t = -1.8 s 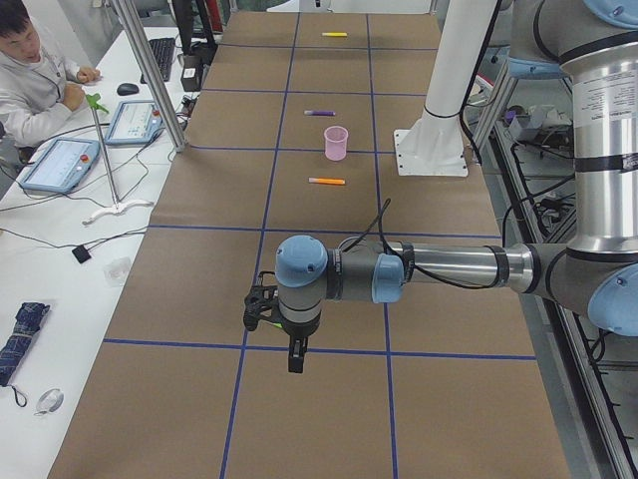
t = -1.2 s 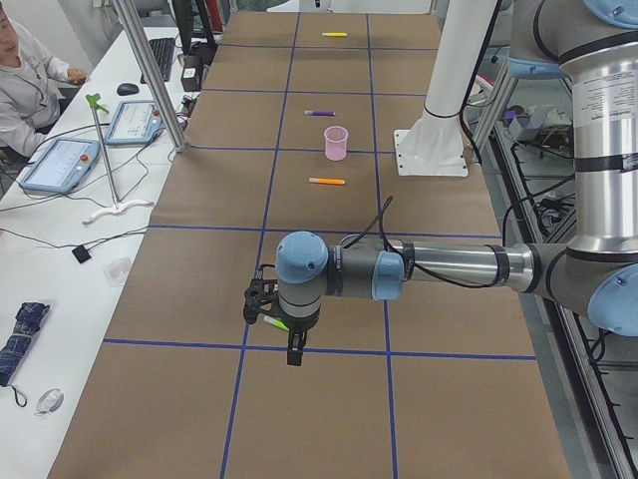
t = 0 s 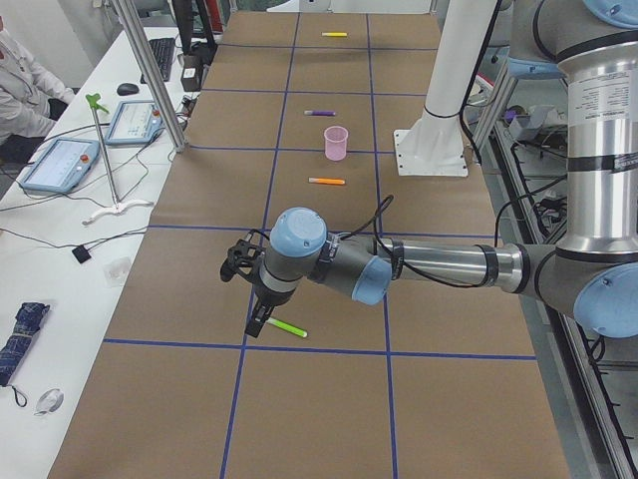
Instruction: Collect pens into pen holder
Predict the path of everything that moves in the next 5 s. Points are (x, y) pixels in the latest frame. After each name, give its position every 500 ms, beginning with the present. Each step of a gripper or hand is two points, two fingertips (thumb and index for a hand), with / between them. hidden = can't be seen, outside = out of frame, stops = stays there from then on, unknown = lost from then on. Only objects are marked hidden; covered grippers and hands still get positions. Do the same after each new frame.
yellow pen: (334, 34) (334, 34) (334, 34) (334, 34) (334, 34) (334, 34) (334, 34) (324, 36) (303, 41) (282, 46) (283, 63)
robot's left gripper: (253, 331)/(270, 298) (247, 326)/(266, 294) (245, 323)/(264, 291) (242, 319)/(262, 288) (241, 317)/(262, 287) (240, 316)/(261, 286) (240, 316)/(261, 286) (241, 314)/(263, 283) (239, 308)/(261, 278) (241, 298)/(264, 270) (248, 286)/(271, 261)
robot's right gripper: (312, 3)/outside (318, 17)/(315, 9) (329, 29)/(328, 21) (333, 34)/(332, 26) (334, 37)/(334, 32) (334, 38)/(334, 34) (334, 38)/(334, 35) (328, 37)/(328, 35) (301, 33)/(300, 31) (279, 47)/(277, 46) (279, 62)/(277, 61)

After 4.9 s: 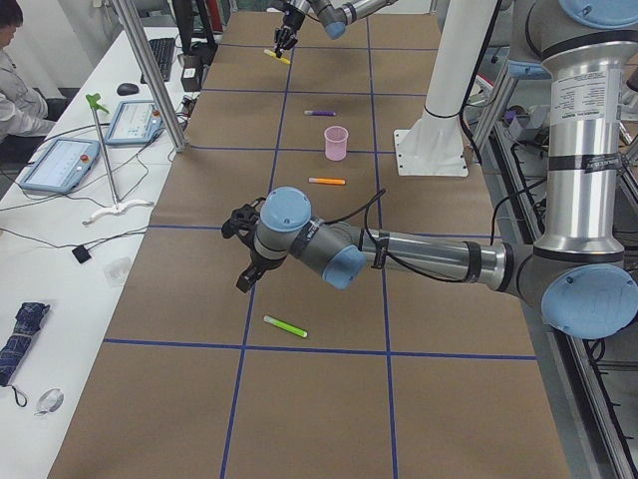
yellow pen: (277, 57) (303, 87) (324, 111) (332, 125) (336, 139) stops
robot's left gripper: (247, 287)/(271, 262) (250, 285)/(273, 260) (251, 287)/(274, 262) (253, 289)/(276, 264) (253, 289)/(276, 264) (255, 299)/(277, 274) (262, 322)/(281, 294) (272, 332)/(288, 305) (274, 336)/(290, 313) (275, 331)/(287, 314) (274, 332)/(284, 316)
robot's right gripper: (277, 59)/(275, 57) (298, 85)/(296, 84) (328, 115)/(325, 113) (329, 124)/(326, 122) (334, 126)/(323, 121) (330, 119)/(317, 113) (299, 96)/(294, 89) (285, 62)/(281, 55) (286, 53)/(281, 46) stops

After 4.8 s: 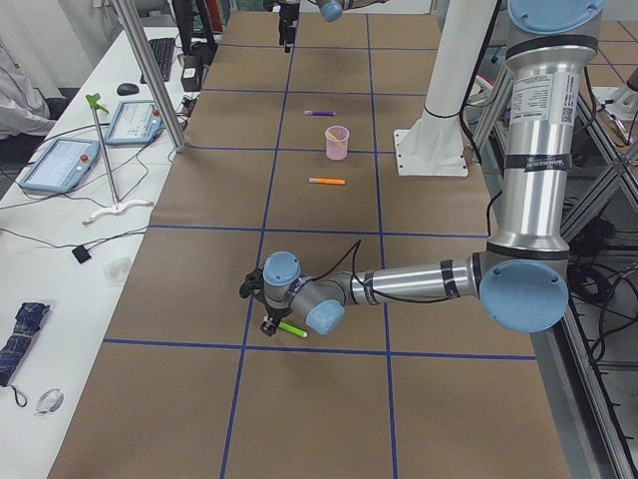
green pen: (285, 326) (285, 326) (285, 326) (284, 319) (278, 294) (273, 269) (264, 238) hidden hidden (336, 129) (337, 135)
robot's left gripper: (273, 331)/(285, 315) (275, 331)/(284, 317) (276, 331)/(285, 318) (277, 330)/(284, 319) (277, 323)/(280, 319) (271, 286)/(274, 282) (258, 214)/(262, 211) (277, 145)/(281, 142) (307, 112)/(311, 110) (327, 112)/(330, 109) (328, 116)/(337, 111)

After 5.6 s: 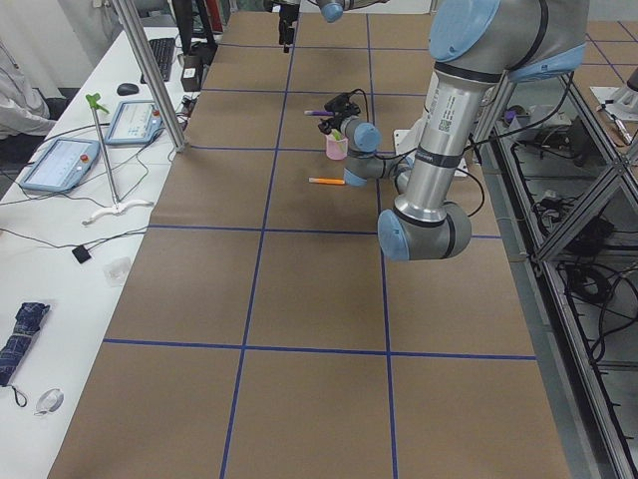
human hand on the right: outside outside outside outside outside outside outside outside outside (53, 72)/(59, 72) (35, 48)/(36, 45)
robot's left gripper: (322, 120)/(341, 107) (304, 132)/(323, 119) (288, 152)/(304, 136) (281, 162)/(297, 145) (281, 160)/(297, 143) stops
robot's right gripper: (286, 54)/(281, 46) (286, 53)/(282, 46) (287, 58)/(285, 50) (295, 80)/(295, 71) (310, 105)/(309, 94) (315, 114)/(314, 104) (314, 115)/(313, 109) stops

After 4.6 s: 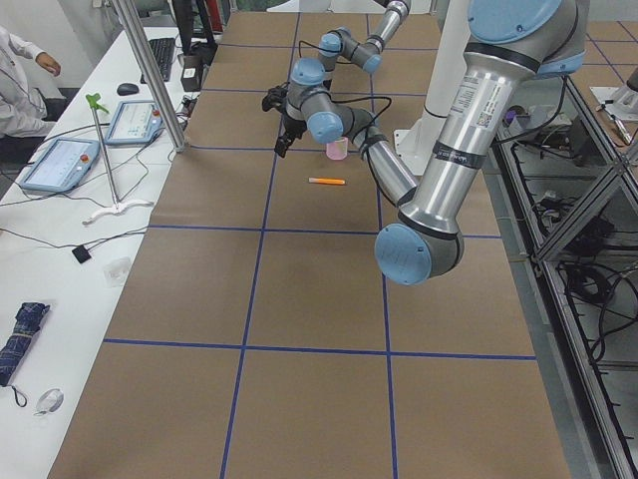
human hand on the right: (53, 72)/(59, 72) (30, 41)/(29, 37) (9, 13)/(2, 6) (8, 14)/(1, 8) (8, 15)/(1, 9) (9, 15)/(2, 8) (10, 14)/(3, 7) (25, 24)/(23, 17) (44, 38)/(48, 32) (50, 64)/(56, 61) (56, 90)/(63, 90)
robot's left gripper: (282, 156)/(297, 139) (282, 157)/(297, 140) (282, 157)/(298, 140) (282, 161)/(297, 144) (282, 161)/(298, 145) (282, 162)/(298, 145) (282, 162)/(298, 145) (289, 166)/(304, 149) (310, 176)/(318, 159) (323, 186)/(329, 169) (324, 187)/(329, 173)
robot's right gripper: (315, 115)/(316, 112) (315, 114)/(315, 112) (305, 101)/(305, 99) (314, 102)/(312, 100) (325, 121)/(323, 119) (330, 125)/(328, 123) (336, 124)/(326, 119) (320, 114)/(311, 107) (297, 89)/(294, 82) (286, 65)/(284, 56) (284, 54)/(280, 45)

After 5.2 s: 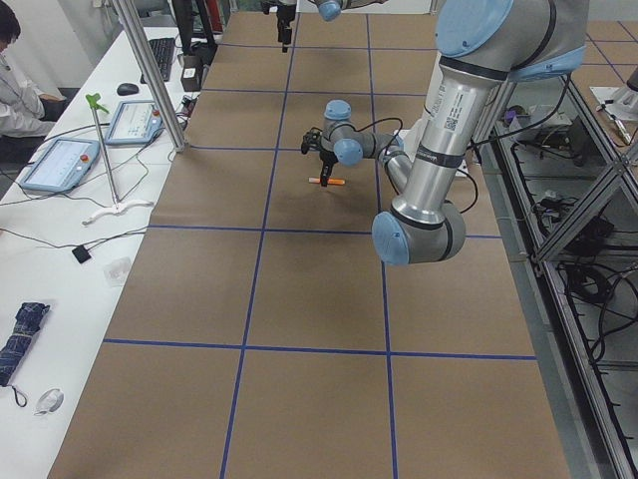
orange pen: (327, 181) (327, 181) (327, 181) (327, 181) (321, 167) (311, 136) (318, 126) (329, 121) (334, 129) (338, 138) (338, 138)
robot's left gripper: (324, 186)/(328, 175) (323, 185)/(326, 177) (323, 185)/(325, 179) (322, 186)/(325, 180) (318, 176)/(319, 173) (305, 138)/(307, 134) (313, 114)/(316, 111) (324, 115)/(328, 113) (323, 118)/(330, 113) (317, 125)/(335, 111) (291, 152)/(308, 137)
robot's right gripper: (284, 53)/(280, 44) (285, 53)/(281, 44) (284, 53)/(280, 44) (284, 53)/(280, 44) (284, 53)/(280, 44) (284, 53)/(280, 44) (284, 53)/(279, 44) (283, 53)/(279, 44) (283, 53)/(279, 43) (279, 47)/(276, 37) (281, 39)/(279, 29)

